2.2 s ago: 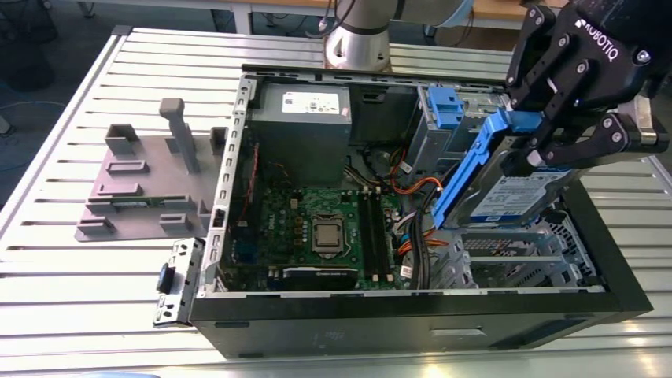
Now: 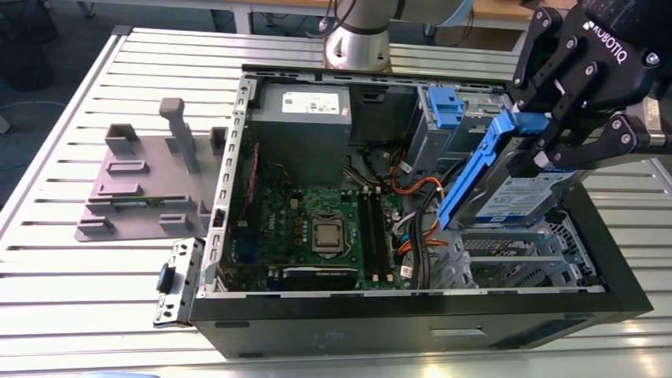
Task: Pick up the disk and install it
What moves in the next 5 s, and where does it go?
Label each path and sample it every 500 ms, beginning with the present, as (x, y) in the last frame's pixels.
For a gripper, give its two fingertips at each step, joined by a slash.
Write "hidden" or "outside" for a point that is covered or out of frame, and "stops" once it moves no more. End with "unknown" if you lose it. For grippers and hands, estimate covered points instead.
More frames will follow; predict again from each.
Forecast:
hard disk in blue caddy: (518, 176) (519, 178) (520, 179) (522, 180) (523, 182) (521, 185) (520, 188) (518, 192) (518, 195) (523, 197) (528, 200)
gripper: (508, 144)/(519, 169) (509, 144)/(520, 169) (511, 144)/(522, 169) (512, 146)/(523, 171) (514, 150)/(525, 176) (517, 157)/(529, 184) (514, 160)/(525, 186) (507, 160)/(518, 187) (508, 164)/(520, 190) (512, 167)/(524, 194) (520, 167)/(532, 195)

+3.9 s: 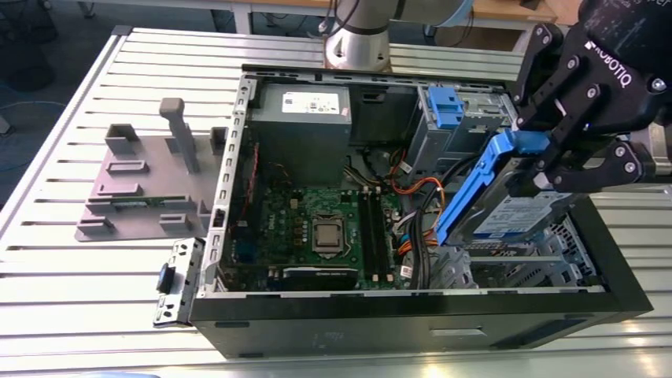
hard disk in blue caddy: (517, 194) (522, 197) (527, 200) (531, 202) (537, 204) (541, 204) (543, 204) (545, 203) (549, 203) (554, 204) (558, 203)
gripper: (508, 162)/(519, 189) (511, 167)/(523, 194) (518, 167)/(530, 195) (524, 168)/(536, 195) (529, 169)/(541, 196) (533, 170)/(546, 197) (538, 170)/(550, 197) (541, 170)/(553, 197) (546, 172)/(559, 198) (553, 171)/(567, 198) (559, 171)/(572, 197)

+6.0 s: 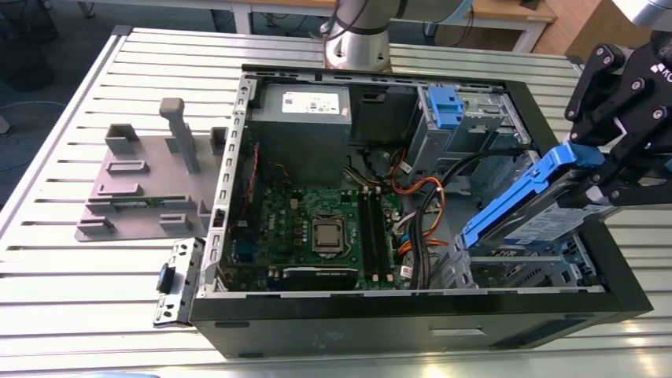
gripper: (557, 174)/(569, 200) (556, 176)/(568, 202) (554, 178)/(566, 204) (554, 179)/(565, 205) (556, 176)/(568, 202) (562, 170)/(574, 197) (565, 170)/(577, 197) (572, 170)/(585, 197) (571, 173)/(583, 199) (567, 177)/(579, 203) (562, 182)/(574, 208)

